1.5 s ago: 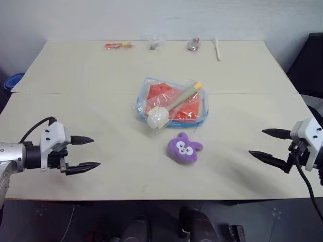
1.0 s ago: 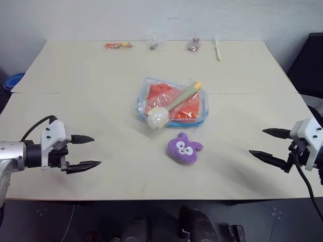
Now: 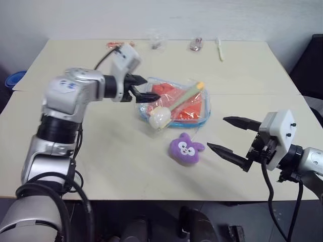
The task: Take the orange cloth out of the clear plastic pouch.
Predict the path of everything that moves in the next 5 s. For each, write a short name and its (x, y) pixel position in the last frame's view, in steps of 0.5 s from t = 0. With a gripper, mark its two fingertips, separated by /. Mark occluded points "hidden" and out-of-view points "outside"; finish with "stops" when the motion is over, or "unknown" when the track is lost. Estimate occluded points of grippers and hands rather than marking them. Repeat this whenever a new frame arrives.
green-handled brush in plastic wrap: (172, 106) (174, 106) (176, 106) (168, 94) (64, 113) (34, 132) (32, 136) hidden (32, 136) stops
clear pouch with blue trim: (175, 103) (176, 103) (176, 102) (175, 101) (174, 101) (172, 101) (172, 101) (172, 101) (172, 102) (169, 103) (167, 105)
orange cloth: (175, 103) (176, 103) (177, 103) (176, 101) (175, 101) (173, 101) (173, 101) (173, 101) (172, 102) (169, 104) (165, 106)
left gripper: (148, 81)/(160, 97) (160, 94)/(167, 104) (172, 108)/(174, 111) (162, 99)/(162, 101) (65, 118)/(64, 120) (40, 134)/(39, 137) (74, 97)/(85, 116) (120, 92)/(122, 117) (135, 95)/(134, 115) (138, 102)/(137, 113) (140, 108)/(140, 112)
right gripper: (223, 118)/(206, 143) (221, 120)/(204, 145) (218, 121)/(201, 146) (212, 122)/(197, 148) (189, 122)/(183, 152) (180, 122)/(177, 152) (192, 120)/(185, 147) (198, 128)/(187, 153) (202, 129)/(190, 154) (207, 129)/(193, 153) (211, 129)/(196, 152)

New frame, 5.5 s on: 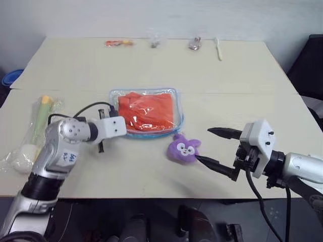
clear pouch with blue trim: (146, 113) (144, 115) (143, 115) (141, 115) (141, 115) (139, 116) (136, 116) stops
orange cloth: (146, 112) (144, 114) (143, 114) (142, 115) (141, 115) (140, 115) stops
purple plush bunny charm: (184, 150) (184, 151) (184, 151) (179, 153) (174, 155) (160, 153) (148, 153) stops
left gripper: (129, 128)/(129, 131) (125, 127)/(125, 132) (112, 122)/(120, 144) (117, 126)/(118, 151) (121, 126)/(120, 152) (125, 126)/(123, 152) (128, 125)/(126, 152) (134, 130)/(130, 156) (141, 137)/(136, 164) (140, 142)/(135, 169) (142, 146)/(136, 172)
right gripper: (207, 130)/(194, 155) (200, 131)/(190, 156) (200, 133)/(190, 159) (191, 144)/(183, 162) (182, 154)/(178, 163) (166, 155)/(163, 160) (155, 152)/(149, 163) (161, 141)/(153, 161) (179, 119)/(175, 141) (173, 121)/(171, 137) (169, 123)/(171, 131)

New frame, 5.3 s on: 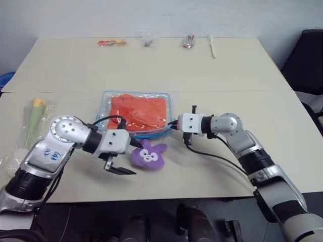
clear pouch with blue trim: (135, 115) (138, 115) (141, 115) (145, 117) (150, 121) (149, 120) (147, 120) (146, 118) (148, 121) (149, 123) (149, 124)
orange cloth: (138, 114) (140, 114) (142, 114) (147, 116) (151, 120) (150, 119) (149, 119) (148, 117) (149, 119) (150, 122) (150, 123)
purple plush bunny charm: (148, 156) (143, 154) (136, 152) (127, 151) (133, 161) (135, 163) (136, 163) (136, 163) (106, 157) (82, 150) (80, 149)
left gripper: (143, 148)/(137, 173) (138, 149)/(133, 166) (129, 149)/(126, 156) (101, 149)/(101, 155) (101, 141)/(101, 150) (118, 145)/(111, 164) (135, 152)/(125, 172) (132, 161)/(128, 167) (99, 156)/(98, 161) (75, 149)/(73, 154) (76, 142)/(74, 159)
right gripper: (168, 124)/(170, 127) (169, 125)/(172, 129) (172, 127)/(174, 130) (178, 128)/(180, 131) (182, 132)/(186, 134) (182, 129)/(185, 131) (180, 128)/(184, 131) (178, 126)/(182, 129) (181, 129)/(185, 132) (183, 132)/(187, 135) (185, 128)/(187, 141)

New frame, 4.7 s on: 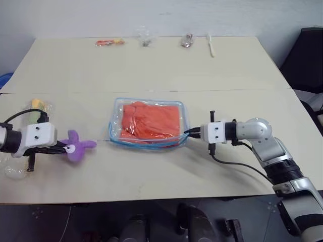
clear pouch with blue trim: (149, 124) (149, 125) (153, 124) (153, 124) (154, 124) (155, 123) (158, 121) (158, 121) (159, 120) (160, 120) (161, 119)
orange cloth: (150, 123) (150, 123) (154, 123) (154, 123) (154, 122) (156, 122) (158, 122) (157, 120) (158, 119) (159, 118) (160, 117)
purple plush bunny charm: (76, 147) (82, 150) (87, 148) (87, 148) (87, 148) (87, 148) (88, 148) stops
left gripper: (69, 146)/(68, 151) (80, 139)/(79, 164) (98, 121)/(93, 148) (134, 123)/(127, 148) (136, 124)/(131, 146) (134, 125)/(132, 140) (137, 127)/(136, 133) (144, 122)/(142, 128) (141, 130)/(140, 136) (138, 128)/(137, 134) (136, 128)/(136, 132)
right gripper: (184, 132)/(187, 135) (186, 126)/(187, 145) (192, 129)/(188, 153) (191, 134)/(182, 157) (193, 136)/(183, 160) (192, 136)/(183, 160) (193, 136)/(184, 161) (186, 144)/(183, 152) (186, 144)/(181, 153) (187, 143)/(181, 159) (189, 143)/(181, 163)

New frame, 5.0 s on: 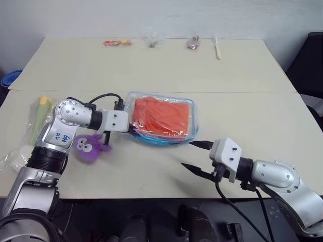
clear pouch with blue trim: (161, 119) (163, 122) (163, 123) (161, 124) (160, 126) (160, 126) (161, 126) (163, 125) (163, 125) (161, 121) (158, 116)
orange cloth: (160, 117) (161, 122) (161, 123) (161, 124) (159, 126) (160, 126) (160, 125) (162, 125) (162, 125) (159, 121) (156, 115)
purple plush bunny charm: (90, 147) (95, 145) (95, 145) (96, 145) (96, 145) (96, 145) (96, 145) (97, 146) stops
left gripper: (136, 128)/(136, 132) (141, 125)/(139, 129) (142, 126)/(141, 130) (142, 130)/(141, 133) (140, 132)/(139, 141) (141, 131)/(140, 143) (142, 133)/(142, 136) (145, 131)/(145, 134) (145, 129)/(145, 132) stops
right gripper: (189, 143)/(181, 163) (182, 143)/(177, 154) (172, 142)/(173, 144) (171, 136)/(171, 138) (169, 135)/(170, 137) (169, 135)/(170, 137) (170, 135)/(171, 137) (170, 135)/(166, 146) (172, 134)/(164, 149) (169, 130)/(160, 143) (167, 125)/(155, 137)

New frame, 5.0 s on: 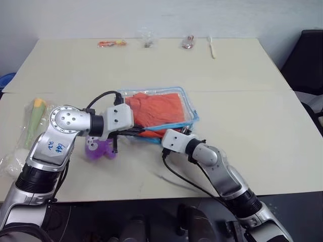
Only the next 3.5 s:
clear pouch with blue trim: (158, 116) (158, 118) (158, 117) (164, 117) (172, 116) stops
orange cloth: (156, 115) (157, 117) (158, 116) (167, 126) (180, 142) (197, 155) (238, 125) (254, 127)
purple plush bunny charm: (99, 146) (99, 147) (99, 146) (102, 146) (106, 145) (110, 144) stops
left gripper: (145, 128)/(145, 131) (146, 128)/(146, 131) (146, 128)/(146, 131) (151, 126)/(150, 130) (155, 125)/(155, 129) (157, 124)/(159, 133) (151, 120)/(152, 142) (171, 107)/(170, 132)
right gripper: (167, 125)/(155, 137) (161, 119)/(152, 133) (159, 124)/(155, 129) (169, 133)/(169, 137) (187, 142)/(189, 149) (214, 141)/(218, 148) (262, 113)/(261, 121) (270, 133)/(267, 138)

